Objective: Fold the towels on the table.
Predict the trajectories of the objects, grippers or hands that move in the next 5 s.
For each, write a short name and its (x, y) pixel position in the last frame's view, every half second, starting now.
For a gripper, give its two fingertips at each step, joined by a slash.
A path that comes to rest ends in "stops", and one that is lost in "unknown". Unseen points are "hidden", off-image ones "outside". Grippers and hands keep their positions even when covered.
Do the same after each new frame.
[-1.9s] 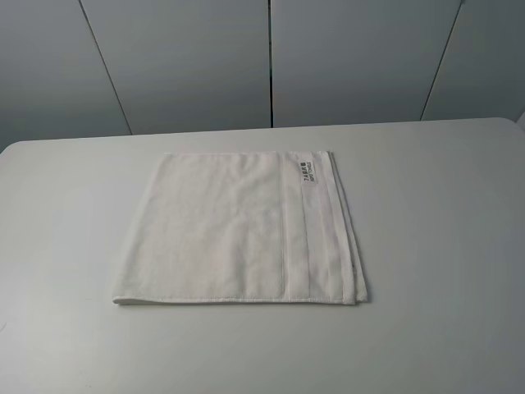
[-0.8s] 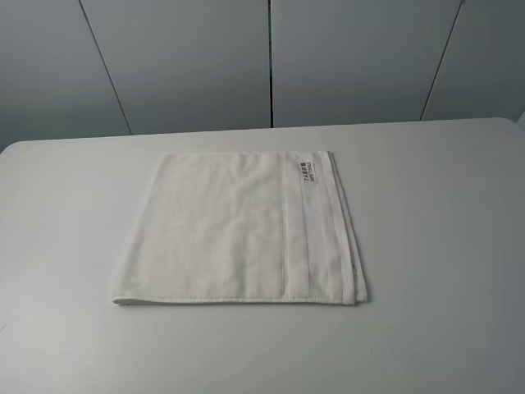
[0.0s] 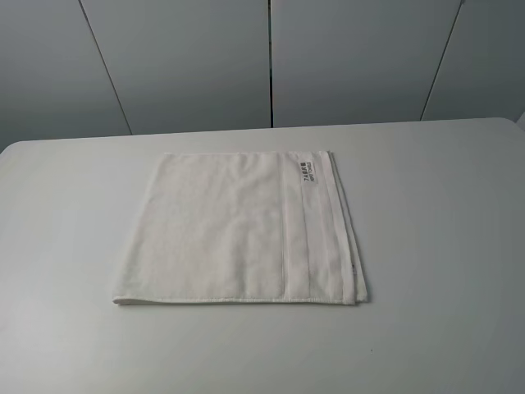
left gripper: outside outside outside outside (3, 199)/(7, 188) (37, 233)/(41, 214) (82, 277)/(86, 248) (119, 314)/(124, 276) (126, 322)/(131, 282) stops
right gripper: outside outside outside outside (454, 142)/(449, 128) (423, 178)/(421, 158) (384, 226)/(384, 198) (354, 266)/(355, 227) (362, 277)/(357, 219) (356, 306)/(348, 249) (357, 315)/(350, 262)

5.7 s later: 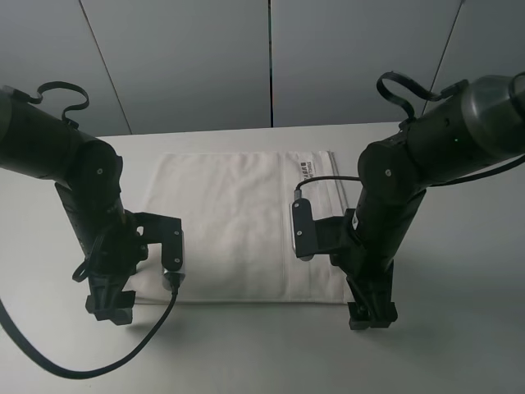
white towel: (244, 227) (246, 229) (248, 230) (249, 231) (250, 234) (250, 240) (252, 237) (255, 228) (258, 215) (259, 207) (260, 202)
left gripper: (126, 322)/(132, 282) (127, 321)/(132, 282) (128, 321)/(133, 282) (133, 299)/(136, 282) (134, 292)/(136, 286) (132, 300)/(134, 293) (132, 277)/(133, 271) (142, 252)/(142, 246) (153, 213)/(152, 208) (137, 202)/(134, 198) (139, 187)/(134, 184)
right gripper: (358, 328)/(352, 279) (352, 308)/(348, 280) (345, 289)/(345, 282) (343, 291)/(342, 284) (343, 298)/(342, 290) (346, 305)/(345, 297) (359, 291)/(359, 283) (361, 274)/(361, 267) (352, 231)/(354, 224) (366, 204)/(370, 200) (364, 195)/(370, 193)

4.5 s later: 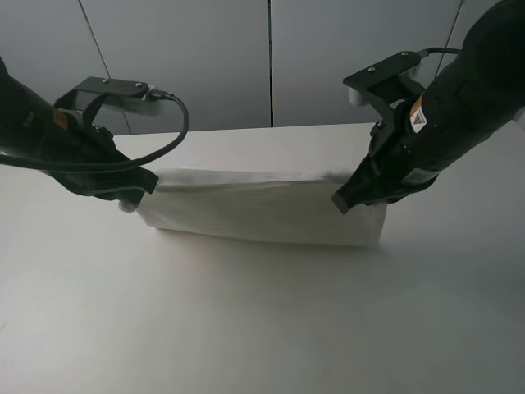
left gripper: (136, 202)/(133, 198) (139, 187)/(135, 184) (150, 186)/(140, 184) (152, 177)/(123, 177) (152, 172)/(116, 173) (151, 167)/(108, 169) (159, 185)/(117, 187) (161, 195)/(124, 199) (161, 198)/(126, 202) (158, 201)/(123, 203) (159, 198)/(121, 196)
right gripper: (367, 203)/(371, 199) (364, 195)/(370, 192) (361, 185)/(380, 180) (342, 177)/(402, 164) (340, 174)/(402, 163) (339, 171)/(402, 162) (334, 200)/(395, 194) (330, 204)/(388, 205) (328, 207)/(386, 208) stops

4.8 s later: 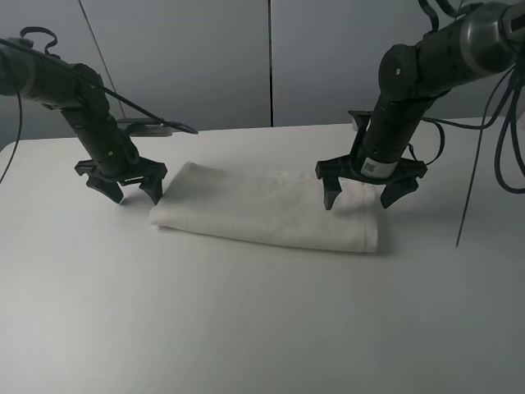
white towel: (268, 209) (268, 209) (268, 209) (268, 209) (268, 209) (268, 209) (265, 208) (263, 206) (250, 199) (240, 196) (231, 193)
left gripper: (157, 204)/(120, 202) (161, 190)/(122, 187) (168, 196)/(129, 190) (168, 199)/(130, 191) (168, 199)/(130, 192) (168, 199)/(130, 192) (168, 199)/(130, 193) (168, 200)/(130, 193) (167, 200)/(130, 194) (171, 201)/(134, 194) (176, 202)/(139, 195)
right gripper: (328, 209)/(384, 208) (327, 208)/(382, 205) (326, 208)/(382, 203) (326, 215)/(381, 211) (326, 219)/(380, 215) (326, 219)/(373, 214) (332, 216)/(347, 209) (332, 210)/(341, 203) (301, 179)/(309, 171) (273, 163)/(280, 157) (246, 153)/(254, 147)

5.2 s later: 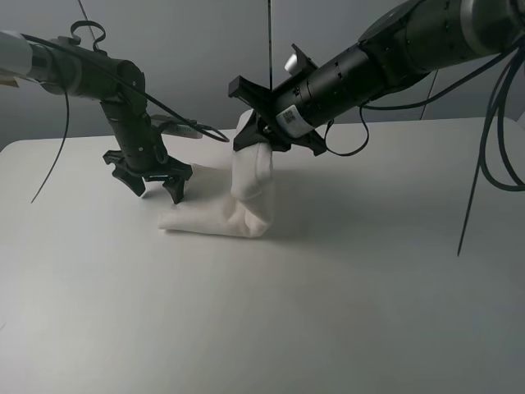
white towel: (227, 192) (220, 190) (216, 187) (208, 180) (200, 177) (198, 173) (202, 176) (200, 173) (200, 171) (204, 172) (205, 175)
left gripper: (178, 203)/(141, 195) (156, 187)/(117, 178) (139, 183)/(100, 175) (141, 184)/(101, 176) (145, 190)/(106, 182) (151, 196)/(112, 190) (150, 196)/(113, 189) (155, 197)/(118, 190) (161, 198)/(125, 192) (168, 199)/(133, 194) (168, 196)/(134, 191)
right gripper: (235, 149)/(243, 144) (232, 144)/(239, 139) (229, 139)/(236, 134) (221, 129)/(228, 125) (212, 128)/(219, 124) (210, 122)/(218, 118) (218, 128)/(225, 123) (210, 121)/(218, 117) (201, 118)/(209, 114) (191, 121)/(198, 117) (186, 124)/(194, 121)

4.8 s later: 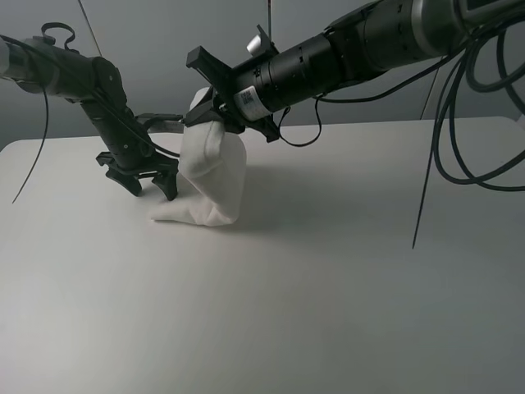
white towel: (206, 175) (205, 175) (207, 181) (213, 196) stops
left gripper: (171, 199)/(138, 195) (164, 191)/(128, 184) (154, 186)/(118, 178) (143, 188)/(106, 181) (124, 156)/(85, 147) (84, 125)/(33, 115) (29, 148)/(4, 139) outside outside outside outside
right gripper: (185, 125)/(193, 121) (187, 124)/(195, 120) (183, 118)/(203, 124) (172, 106)/(219, 134) (196, 107)/(249, 116) (283, 79)/(344, 63) (381, 94)/(420, 98) outside outside outside outside

